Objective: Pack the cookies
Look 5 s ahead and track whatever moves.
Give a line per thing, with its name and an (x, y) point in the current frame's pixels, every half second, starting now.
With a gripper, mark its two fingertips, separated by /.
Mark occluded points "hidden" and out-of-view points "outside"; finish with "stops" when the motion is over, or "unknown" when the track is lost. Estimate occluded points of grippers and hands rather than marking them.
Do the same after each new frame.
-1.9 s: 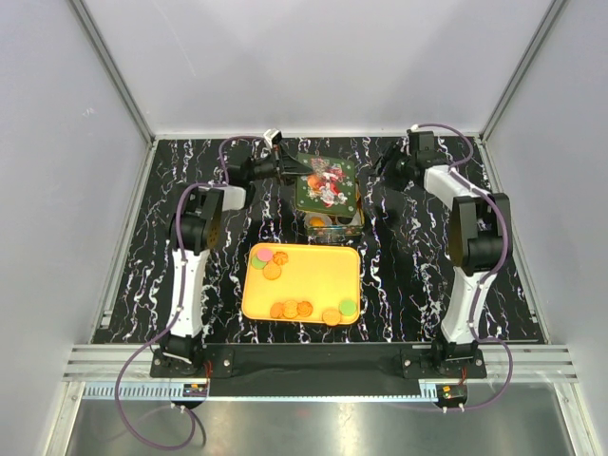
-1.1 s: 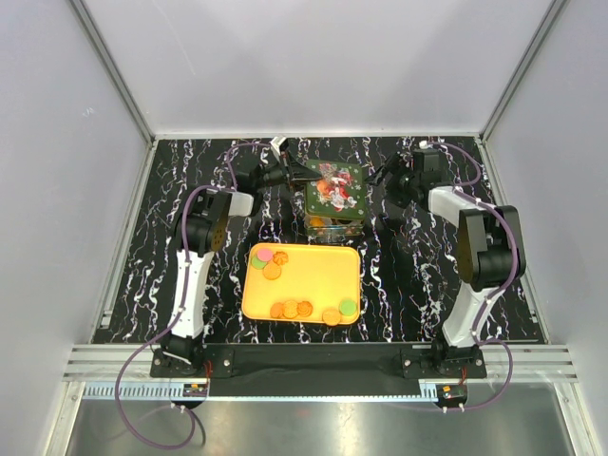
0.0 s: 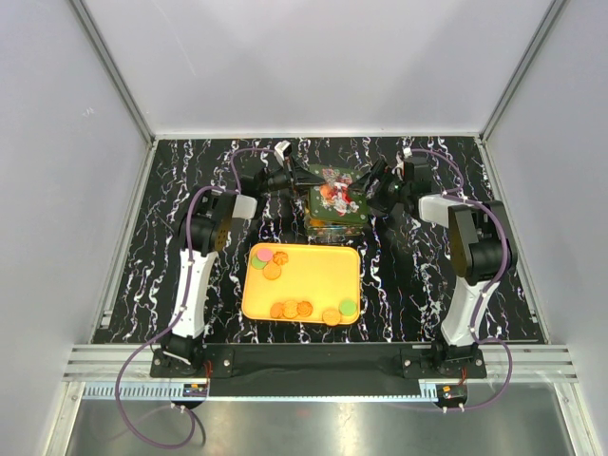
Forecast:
robot's left gripper: (325, 183)/(325, 181) (321, 184)/(321, 182) (317, 186)/(317, 181) (311, 187)/(311, 181) (301, 192)/(301, 185) (298, 192)/(299, 185) (293, 201)/(299, 191) (302, 205)/(308, 195) stops
robot's right gripper: (350, 187)/(365, 201) (348, 190)/(363, 203) (348, 192)/(362, 204) (349, 192)/(362, 202) (349, 192)/(361, 203) (348, 193)/(362, 203) (346, 193)/(361, 203) (345, 194)/(361, 203) (343, 195)/(360, 203) stops

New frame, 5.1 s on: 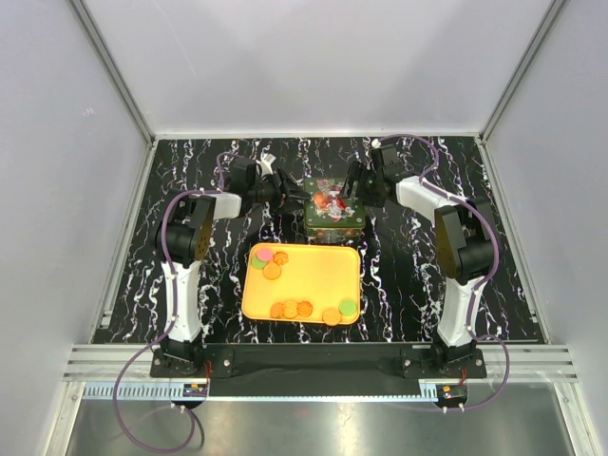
robot's left gripper: (304, 206)/(311, 197) (305, 209)/(313, 200) (305, 210)/(313, 202) (305, 211)/(312, 202) (304, 211)/(312, 202) (305, 211)/(313, 202) (306, 210)/(313, 203) (305, 212)/(313, 204) (305, 207)/(315, 198) (303, 189)/(313, 180) (301, 197)/(311, 187)
robot's right gripper: (340, 196)/(361, 202) (346, 193)/(366, 203) (352, 205)/(370, 218) (353, 203)/(368, 216) (353, 202)/(367, 216) (354, 203)/(368, 216) (352, 206)/(368, 218) (350, 206)/(368, 217) (355, 187)/(373, 199) (352, 187)/(369, 198) (350, 182)/(368, 193)

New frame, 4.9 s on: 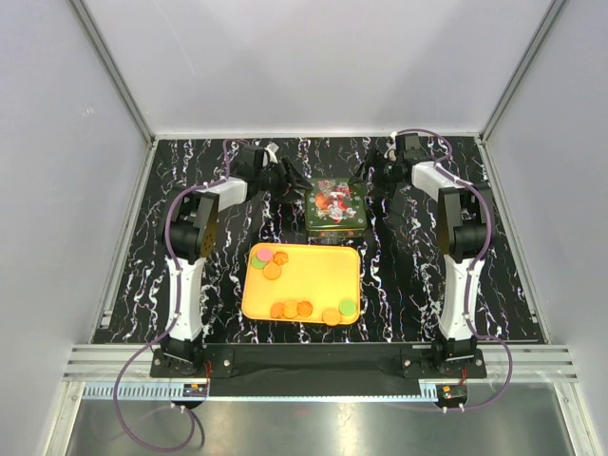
robot's left gripper: (301, 196)/(311, 187) (305, 194)/(313, 186) (307, 192)/(314, 186) (307, 196)/(313, 190) (305, 211)/(317, 202) (296, 210)/(310, 200) (302, 213)/(313, 203) (305, 207)/(311, 201) (307, 207)/(313, 202) (303, 215)/(309, 211) (293, 219)/(295, 217)
robot's right gripper: (350, 183)/(368, 194) (342, 180)/(361, 189) (342, 178)/(360, 185) (338, 178)/(357, 183) (329, 181)/(351, 183) (352, 172)/(376, 179) (357, 205)/(379, 216) (353, 202)/(373, 214) (354, 197)/(373, 207) (352, 193)/(372, 202) (352, 193)/(373, 202)

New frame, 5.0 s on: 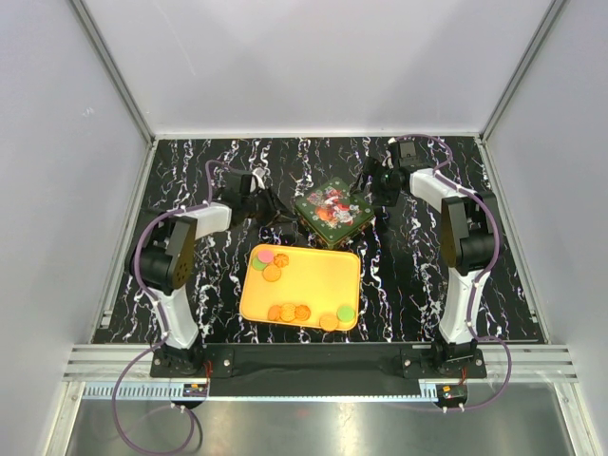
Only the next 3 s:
robot's left gripper: (292, 220)/(296, 217) (309, 195)/(309, 195) (313, 199)/(313, 199) (318, 189)/(318, 189) (325, 194)/(325, 194) (323, 200)/(323, 200) (321, 203)/(321, 203)

